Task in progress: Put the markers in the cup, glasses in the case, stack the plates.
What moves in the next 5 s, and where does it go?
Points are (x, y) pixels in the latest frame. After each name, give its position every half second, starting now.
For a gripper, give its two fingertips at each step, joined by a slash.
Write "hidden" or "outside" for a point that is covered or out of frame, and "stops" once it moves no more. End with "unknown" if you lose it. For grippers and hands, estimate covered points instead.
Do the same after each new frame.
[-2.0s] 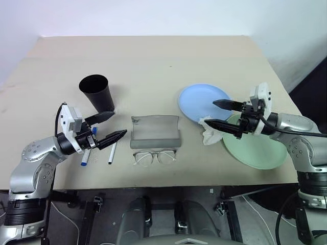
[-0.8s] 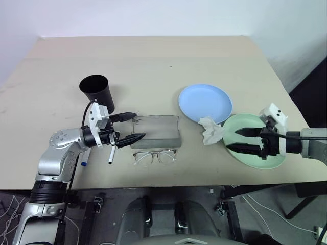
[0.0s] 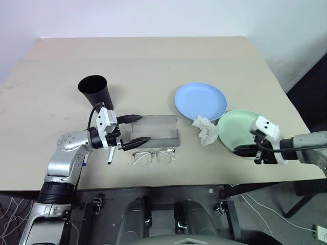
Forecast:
green plate: (246, 134) (252, 117) (230, 82) (202, 94) (201, 99) stops
crumpled white tissue: (206, 130) (211, 130) (211, 130) (211, 130) (211, 130) (211, 130) (211, 129) (213, 125) (213, 122) (208, 96) (205, 98)
left gripper: (143, 116)/(151, 138) (144, 112)/(152, 133) (139, 113)/(148, 134) (135, 114)/(145, 135) (133, 114)/(144, 134) (133, 112)/(144, 133) (131, 112)/(142, 133) (128, 112)/(139, 132) (126, 112)/(137, 133) (121, 112)/(133, 132) (120, 113)/(132, 133)
right gripper: (234, 149)/(232, 152) (247, 130)/(245, 133) (227, 93)/(225, 96) (201, 109)/(200, 112) (199, 109)/(197, 118) (208, 105)/(201, 121) (216, 115)/(209, 128) (213, 120)/(209, 127) (211, 125)/(209, 127) (205, 98)/(204, 100) (202, 99)/(200, 101)

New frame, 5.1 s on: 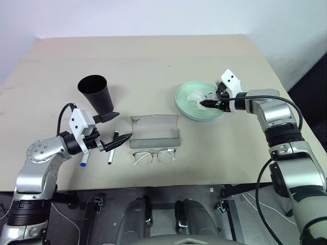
eyeglasses: (155, 157) (155, 157) (155, 157) (155, 157) (155, 157) (154, 158) (150, 161) (151, 148) (153, 129) (149, 133) (147, 135)
grey glasses case: (155, 132) (155, 132) (153, 132) (151, 133) (151, 133) (151, 133) (151, 133) (151, 133) (151, 133) stops
blue-capped marker: (89, 146) (89, 146) (86, 149) (83, 151) stops
left gripper: (120, 113)/(132, 134) (120, 114)/(132, 135) (120, 114)/(133, 134) (122, 113)/(134, 134) (123, 116)/(136, 136) (124, 118)/(137, 138) (125, 118)/(137, 139) (124, 120)/(136, 140) (113, 124)/(127, 144) (95, 131)/(112, 150) (86, 132)/(106, 151)
right gripper: (201, 101)/(199, 103) (211, 78)/(199, 93) (179, 106)/(178, 124) (154, 141)/(160, 160) (153, 148)/(159, 166) (152, 155)/(157, 170) (149, 160)/(152, 169) (152, 148)/(153, 151) (155, 128)/(156, 132) (150, 133)/(151, 136) (146, 136)/(148, 139)

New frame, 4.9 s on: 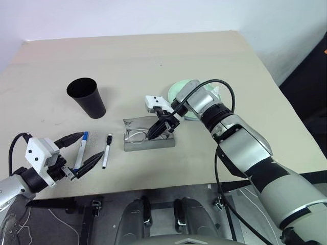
eyeglasses: (147, 135) (147, 134) (149, 135) (152, 140) (154, 143) (154, 143) (154, 143) (156, 144) stops
grey glasses case: (149, 134) (149, 134) (150, 133) (151, 135) (152, 136) (152, 136) (152, 136) (154, 139) stops
left gripper: (84, 133)/(104, 151) (93, 131)/(111, 149) (97, 129)/(115, 147) (99, 129)/(117, 147) (101, 128)/(119, 145) (104, 128)/(121, 146) (103, 128)/(120, 146) (103, 128)/(120, 146) stops
right gripper: (147, 136)/(148, 140) (145, 135)/(147, 138) (148, 135)/(150, 138) (150, 133)/(154, 143) (151, 132)/(157, 146) (149, 121)/(152, 136) (144, 105)/(145, 108) (149, 119)/(150, 122) (151, 129)/(152, 131) (151, 110)/(151, 113) (158, 119)/(158, 122)

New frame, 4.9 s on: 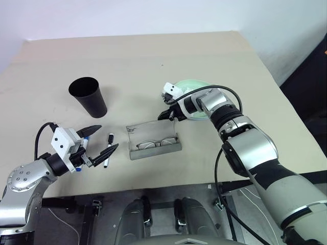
grey glasses case: (154, 139) (155, 143) (155, 146) (155, 146) (155, 146) (157, 146) (159, 145) stops
left gripper: (102, 126)/(119, 144) (102, 126)/(119, 144) (101, 123)/(118, 141) (82, 126)/(103, 141) (59, 132)/(84, 141) (54, 140)/(82, 145) (57, 141)/(89, 143) (58, 140)/(89, 142) (57, 141)/(85, 143) (56, 142)/(81, 144) (59, 142)/(87, 145)
right gripper: (158, 117)/(158, 120) (158, 126)/(158, 128) (158, 133)/(159, 135) (157, 125)/(156, 133) (155, 113)/(153, 129) (156, 107)/(153, 124) (158, 104)/(155, 121) (160, 103)/(157, 119) (162, 102)/(158, 118) (164, 101)/(160, 116) (165, 100)/(161, 115)

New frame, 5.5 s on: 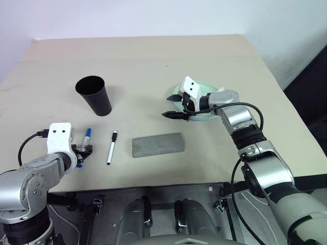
blue-capped marker: (84, 148) (81, 150) (34, 102) (42, 32) (58, 45) (75, 58) (88, 68) (92, 78) (95, 87) (98, 93) (98, 93)
left gripper: (65, 145)/(91, 148) (79, 149)/(84, 150) (32, 105)/(39, 104) (38, 39)/(48, 38) (55, 50)/(63, 50) (72, 61)/(79, 61) (86, 69)/(92, 70) (76, 66)/(91, 67) (66, 63)/(90, 65) (67, 83)/(96, 85) (86, 122)/(114, 124)
right gripper: (167, 99)/(162, 114) (167, 100)/(162, 115) (159, 95)/(156, 112) (160, 89)/(155, 106) (162, 87)/(158, 104) (165, 85)/(160, 102) (168, 83)/(162, 101) (169, 84)/(164, 101) (171, 84)/(165, 101) (173, 84)/(167, 101) (174, 83)/(169, 100)

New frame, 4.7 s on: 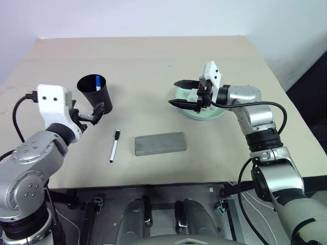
black-capped marker: (113, 148) (113, 148) (112, 147) (109, 147) (106, 137) (110, 109) (108, 77) (83, 56) (74, 59) (81, 64) (85, 68)
left gripper: (73, 101)/(103, 103) (93, 132)/(120, 134) (102, 140)/(122, 143) (106, 141)/(115, 143) (105, 131)/(110, 132) (109, 102)/(114, 104) (106, 70)/(112, 71) (79, 48)/(86, 48) (70, 51)/(76, 51) (76, 57)/(83, 57) (81, 62)/(87, 62)

